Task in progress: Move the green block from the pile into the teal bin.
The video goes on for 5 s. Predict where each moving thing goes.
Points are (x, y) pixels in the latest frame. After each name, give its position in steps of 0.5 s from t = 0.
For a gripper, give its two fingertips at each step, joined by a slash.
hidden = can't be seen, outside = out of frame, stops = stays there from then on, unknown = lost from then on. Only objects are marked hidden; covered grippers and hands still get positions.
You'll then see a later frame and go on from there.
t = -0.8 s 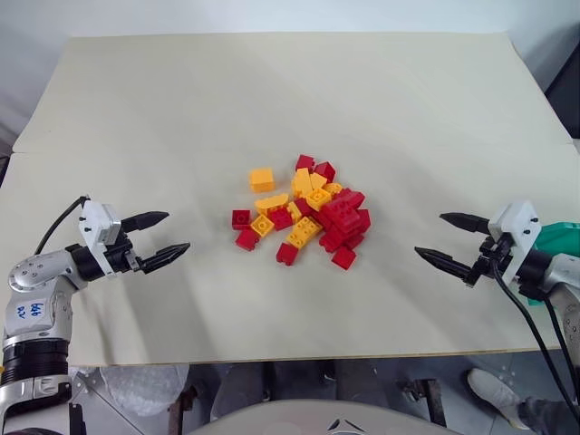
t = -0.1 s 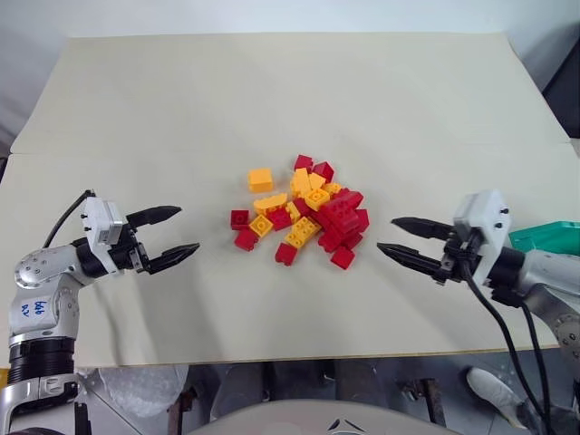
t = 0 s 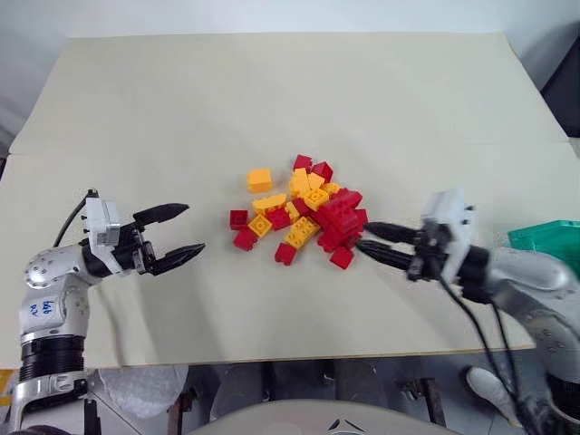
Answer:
green block: hidden hidden (376, 166) (375, 169) (370, 169) (358, 169) (346, 170) (382, 163) (485, 178) hidden (562, 269)
small red block: (349, 198) (350, 196) (397, 128) (396, 129) (391, 129) (390, 128) (390, 126) (396, 128) (401, 130) stops
wide curved red block: (340, 215) (342, 212) hidden (440, 194) (436, 192) (436, 193) (437, 193) (441, 194) stops
small red block: (358, 220) hidden (392, 208) (393, 208) (390, 207) (389, 206) (387, 205) (392, 206) (398, 208) stops
small red block: (335, 233) (337, 231) (373, 216) (373, 216) (369, 214) (368, 214) (367, 213) (372, 214) (378, 216) stops
left gripper: (189, 207)/(206, 245) (206, 215)/(211, 261) (209, 209)/(216, 256) (212, 205)/(218, 250) (214, 201)/(220, 246) (210, 201)/(219, 246) (206, 200)/(218, 246) (232, 198)/(241, 245) (287, 187)/(291, 238) (331, 177)/(332, 228) (322, 177)/(327, 221)
right gripper: (362, 226)/(354, 243) (307, 218)/(305, 222) (385, 180)/(383, 184) (446, 194)/(429, 213) (462, 164)/(433, 200) (414, 163)/(392, 192) (366, 163)/(351, 184) (390, 153)/(372, 174) (433, 144)/(411, 167) outside (554, 211)/(578, 237)

